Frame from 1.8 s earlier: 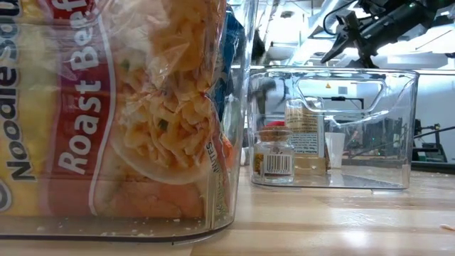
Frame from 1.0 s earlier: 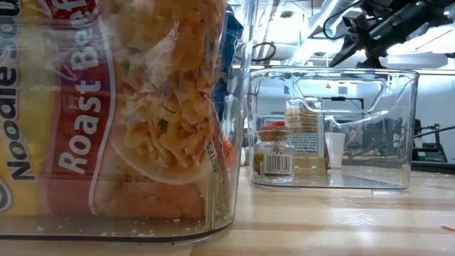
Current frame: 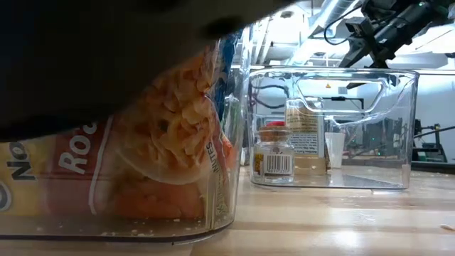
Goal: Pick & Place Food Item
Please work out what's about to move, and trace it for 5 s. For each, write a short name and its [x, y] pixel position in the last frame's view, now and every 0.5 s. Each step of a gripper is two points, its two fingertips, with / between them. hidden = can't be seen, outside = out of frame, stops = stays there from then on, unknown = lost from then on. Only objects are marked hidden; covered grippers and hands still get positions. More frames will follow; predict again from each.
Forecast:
robot's left gripper: [238, 151]/[231, 157] [223, 156]/[220, 158] [221, 152]/[220, 153] [236, 98]/[235, 97] [250, 56]/[249, 53] [254, 49]/[254, 45] [256, 47]/[257, 43] [256, 42]/[257, 37] [256, 42]/[258, 37] [256, 42]/[258, 37] [238, 53]/[243, 43]
robot's right gripper: [337, 75]/[346, 88] [337, 75]/[347, 89] [336, 71]/[344, 85] [323, 41]/[323, 58] [302, 4]/[298, 19] [277, 1]/[275, 21] [275, 9]/[272, 31] [275, 16]/[274, 35] [275, 19]/[274, 31] stops

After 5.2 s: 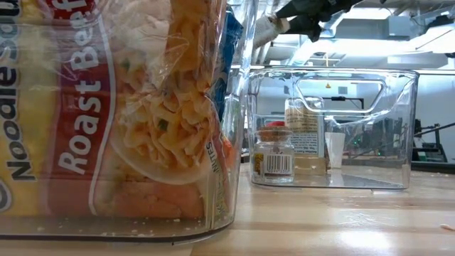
spice jar with white label and cap: [260, 33] [284, 26] [316, 3] [323, 12] [330, 20] [337, 29] [339, 57] [334, 85] [330, 106] [321, 113] [318, 113]
robot's left gripper: [227, 44]/[232, 34] [193, 14]/[199, 2] [183, 18]/[189, 5] outside outside stops
robot's right gripper: [277, 18]/[277, 31] [299, 10]/[297, 27] outside/[333, 3] outside/[346, 7] outside/[348, 1] outside/[352, 17] [330, 35]/[352, 46] [326, 56]/[347, 68] [330, 74]/[345, 87] [320, 79]/[328, 92] [325, 78]/[324, 90]

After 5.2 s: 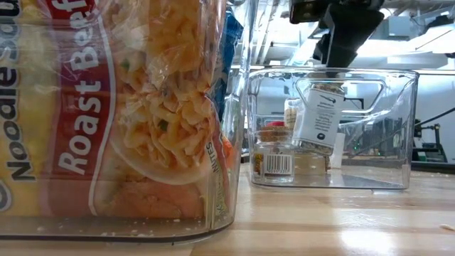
spice jar with white label and cap: [320, 113] [319, 115] [322, 120] [336, 134] [341, 134] [344, 135] stops
robot's left gripper: outside outside outside outside outside outside outside outside outside outside [190, 34]/[190, 29]
robot's right gripper: [328, 79]/[322, 89] [325, 78]/[318, 89] [329, 85]/[321, 95] [340, 99]/[330, 108] [348, 101]/[337, 110] [346, 102]/[336, 110] [348, 100]/[334, 113] [339, 90]/[328, 106] [325, 42]/[322, 64] [324, 10]/[325, 28] [325, 2]/[325, 3]

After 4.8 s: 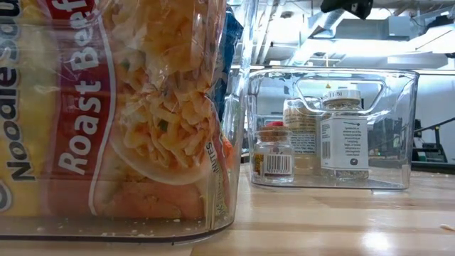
robot's left gripper: [187, 19]/[188, 12] [169, 61]/[169, 61] [140, 39]/[140, 39] [123, 51]/[123, 51] [123, 69]/[123, 69] [125, 84]/[125, 84] stops
robot's right gripper: [323, 13]/[323, 14] outside outside outside outside outside [392, 5]/[392, 5] [384, 10]/[384, 10] [369, 25]/[369, 25] [368, 53]/[368, 53] [365, 70]/[365, 70]

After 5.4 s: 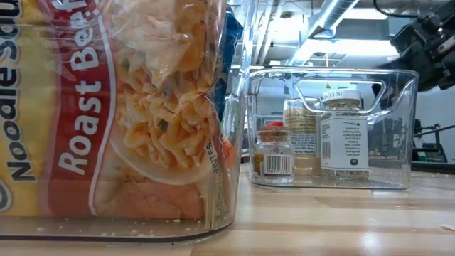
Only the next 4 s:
robot's right gripper: [365, 80]/[365, 80] [357, 54]/[357, 54] stops

